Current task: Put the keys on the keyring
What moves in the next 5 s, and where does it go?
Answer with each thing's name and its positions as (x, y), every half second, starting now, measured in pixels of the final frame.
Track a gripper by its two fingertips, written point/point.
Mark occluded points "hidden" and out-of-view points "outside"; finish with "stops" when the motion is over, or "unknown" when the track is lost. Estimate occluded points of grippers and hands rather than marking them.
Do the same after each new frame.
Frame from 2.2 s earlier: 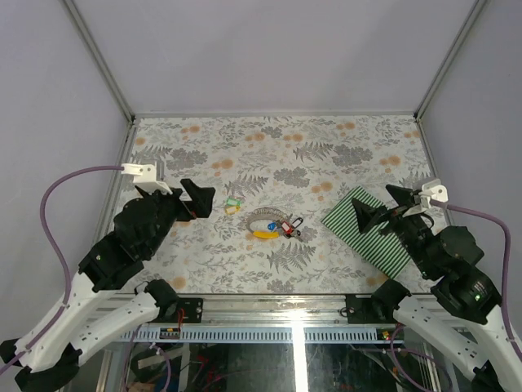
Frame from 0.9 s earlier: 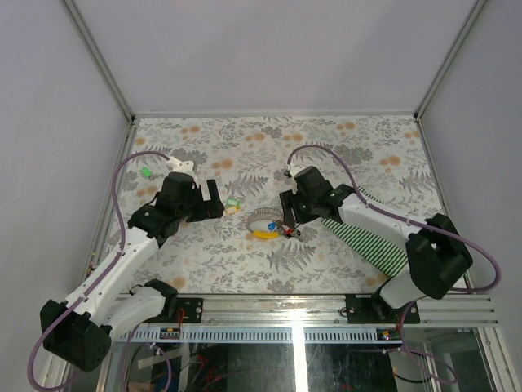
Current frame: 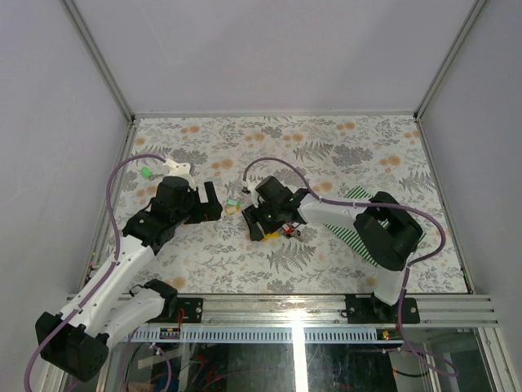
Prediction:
large metal keyring with yellow sleeve and tagged keys: (268, 223) (269, 229) hidden hidden (281, 249) (285, 248) (288, 248) (289, 250) (289, 251) stops
robot's left gripper: (193, 209)/(221, 207) (193, 210)/(221, 207) (194, 210)/(221, 208) (193, 209)/(220, 207) (191, 208)/(219, 206) (189, 207)/(217, 205) (189, 207)/(217, 204) (189, 208)/(217, 205) (189, 208)/(217, 205) (187, 207)/(215, 204) (200, 217)/(225, 212)
robot's right gripper: (253, 239)/(266, 229) (253, 244)/(261, 235) (275, 258)/(284, 246) (275, 257)/(283, 240) (279, 265)/(278, 251) (278, 270)/(274, 258) (273, 269)/(269, 259) (272, 269)/(269, 262) (270, 265)/(270, 264) (266, 256)/(266, 256) (276, 260)/(280, 247)

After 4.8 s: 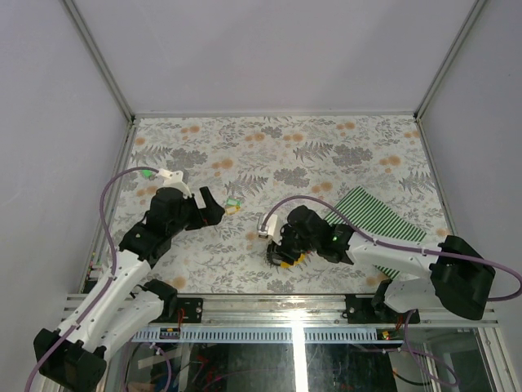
large metal keyring with yellow sleeve and tagged keys: (285, 253) (285, 252) (284, 251) (282, 248) (281, 245) (280, 243) stops
robot's left gripper: (198, 214)/(223, 209) (203, 215)/(227, 210) (204, 216)/(228, 210) (203, 215)/(227, 209) (223, 228)/(245, 226) (248, 248)/(261, 247) (254, 250)/(264, 249) (256, 249)/(265, 248) (257, 246)/(265, 245) (259, 246)/(263, 245) (260, 244)/(260, 244)
robot's right gripper: (273, 257)/(276, 245) (275, 267)/(281, 254) (264, 268)/(273, 255) (256, 254)/(267, 243) (266, 229)/(277, 220) (294, 223)/(304, 219) stops

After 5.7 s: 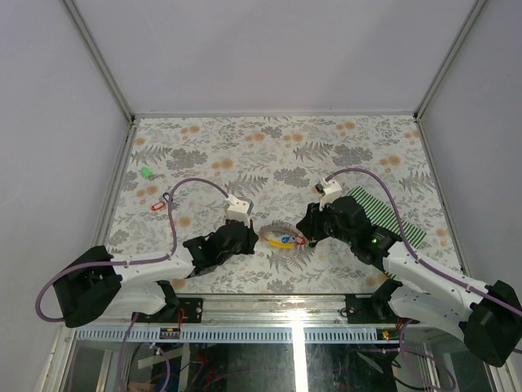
robot's left gripper: (257, 237)/(257, 237) (263, 231)/(263, 231) (268, 228)/(268, 228) (272, 233)/(272, 233) (276, 236)/(276, 236) (275, 240)/(275, 240) (276, 239)/(276, 239) (275, 240)/(275, 241) (275, 241)/(275, 241) (275, 241)/(275, 241) (269, 225)/(271, 233)
robot's right gripper: (298, 226)/(304, 223) (299, 224)/(306, 220) (296, 235)/(304, 225) (290, 243)/(295, 230) (285, 243)/(288, 230) (284, 241)/(284, 233) (279, 248)/(279, 238) (279, 246)/(279, 236) (277, 243)/(277, 236) (276, 239)/(276, 239) (277, 235)/(277, 235)

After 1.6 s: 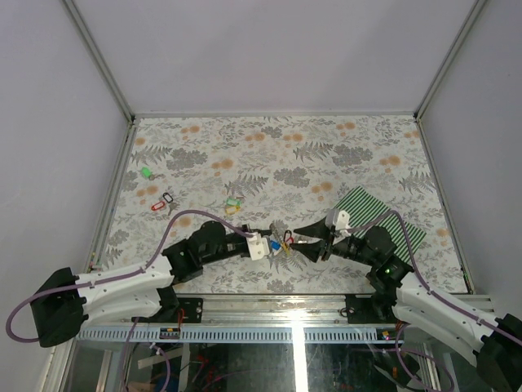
robot's left gripper: (273, 233)/(273, 233) (276, 236)/(276, 236) (274, 241)/(274, 241) (276, 239)/(276, 239) (275, 241)/(275, 241) (275, 241)/(275, 241) (275, 240)/(275, 240) (267, 223)/(270, 230) (263, 219)/(266, 226) (265, 223)/(268, 230) (272, 225)/(274, 231)
robot's right gripper: (290, 244)/(294, 231) (285, 243)/(287, 231) (283, 242)/(283, 234) (279, 248)/(279, 238) (278, 245)/(279, 236) (277, 242)/(277, 236) (276, 238)/(276, 238) (276, 234)/(276, 234) (273, 226)/(273, 226) (275, 221)/(275, 221) (275, 222)/(275, 222)

